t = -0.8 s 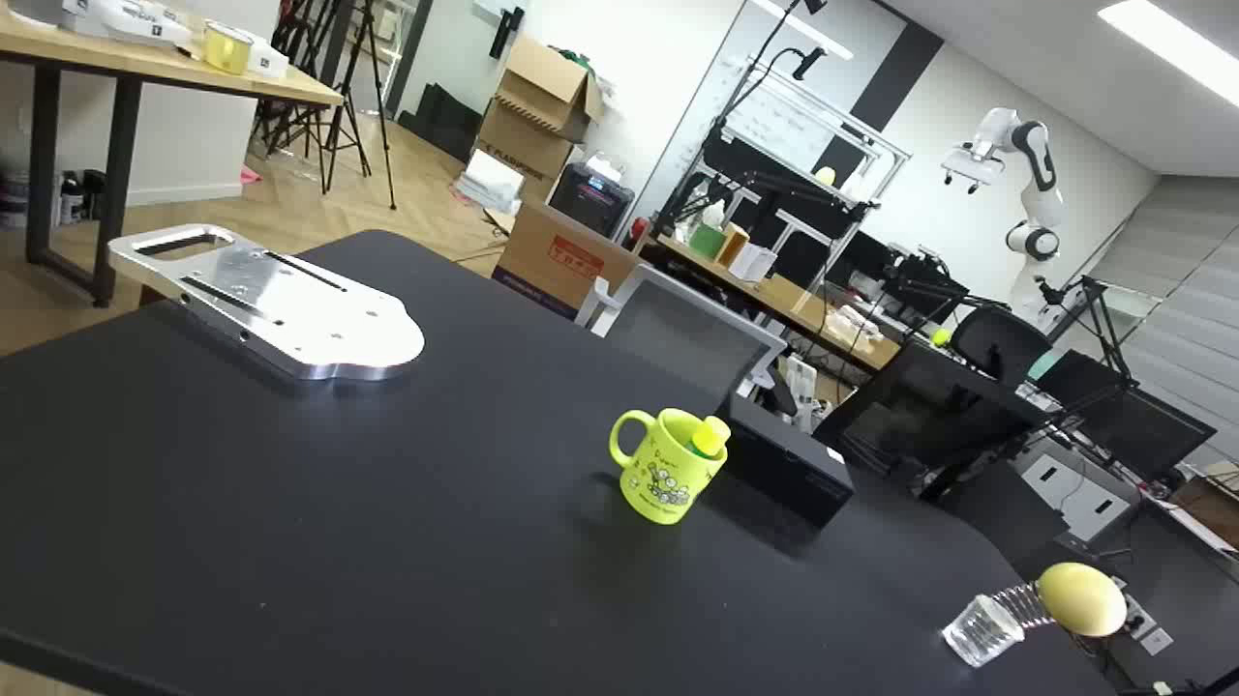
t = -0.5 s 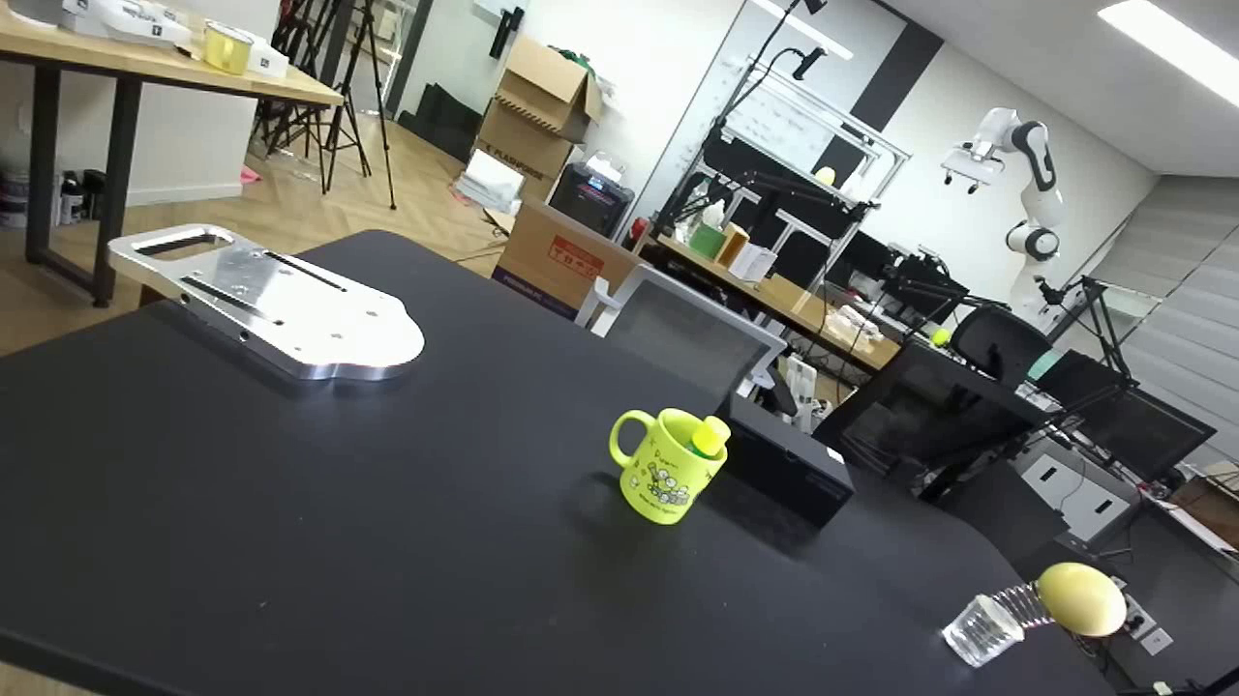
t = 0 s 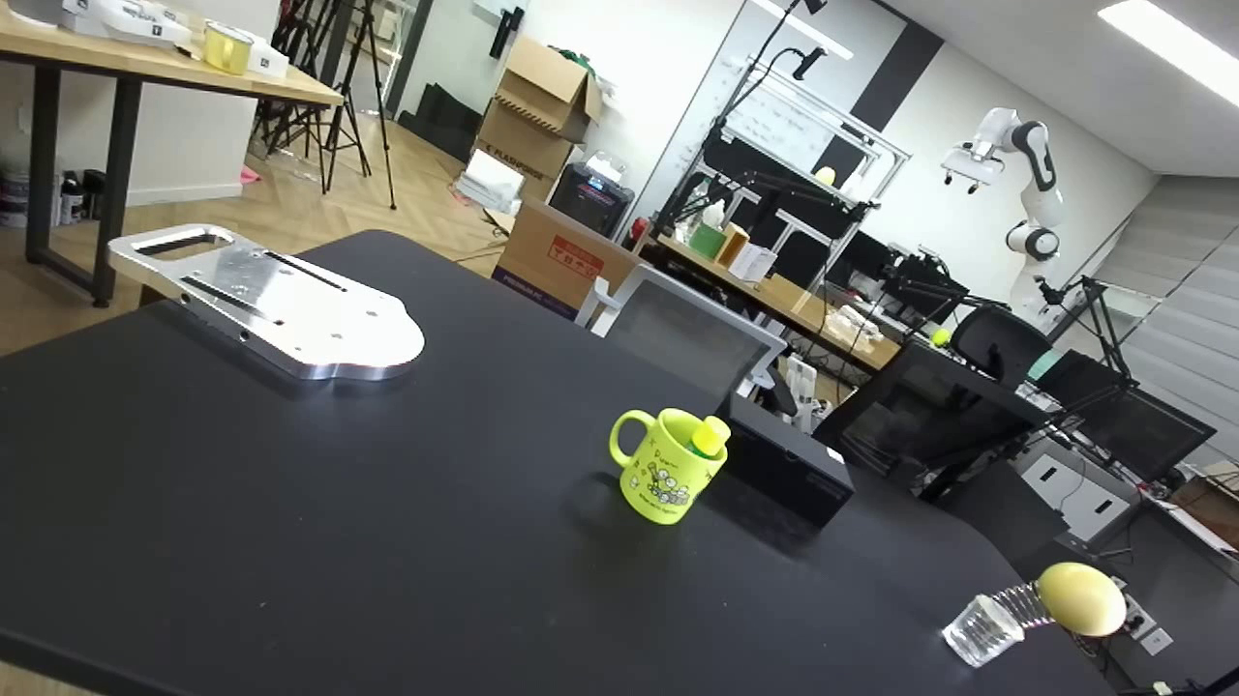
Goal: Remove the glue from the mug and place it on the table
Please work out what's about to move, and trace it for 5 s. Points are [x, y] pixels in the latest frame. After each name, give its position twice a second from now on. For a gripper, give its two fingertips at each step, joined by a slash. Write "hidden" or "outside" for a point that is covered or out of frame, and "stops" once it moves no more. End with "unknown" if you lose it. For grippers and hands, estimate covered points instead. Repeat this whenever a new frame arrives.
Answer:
gripper: outside outside [1071, 405]/[1027, 383] [863, 369]/[822, 354] [843, 365]/[803, 350] [830, 371]/[792, 363] [765, 364]/[729, 359] [720, 385]/[680, 380] [720, 416]/[679, 412] [723, 441]/[702, 439] [750, 440]/[735, 437]

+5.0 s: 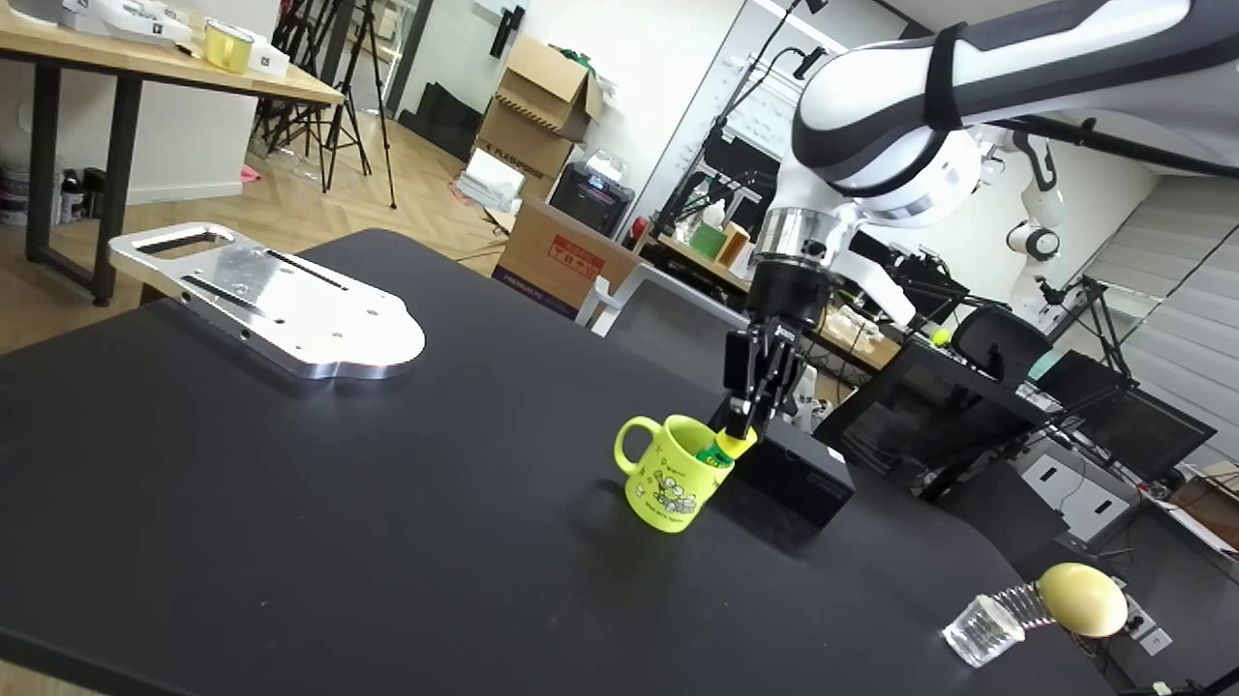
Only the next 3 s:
green and yellow glue stick: [705, 468] [749, 406] [804, 404] [849, 488] [881, 564] [880, 584] [875, 592]
gripper: [750, 440]/[735, 437] [790, 381]/[778, 377] [845, 374]/[837, 367] [891, 464]/[884, 458] [923, 536]/[915, 535] [919, 562]/[907, 564] [917, 568]/[900, 570]

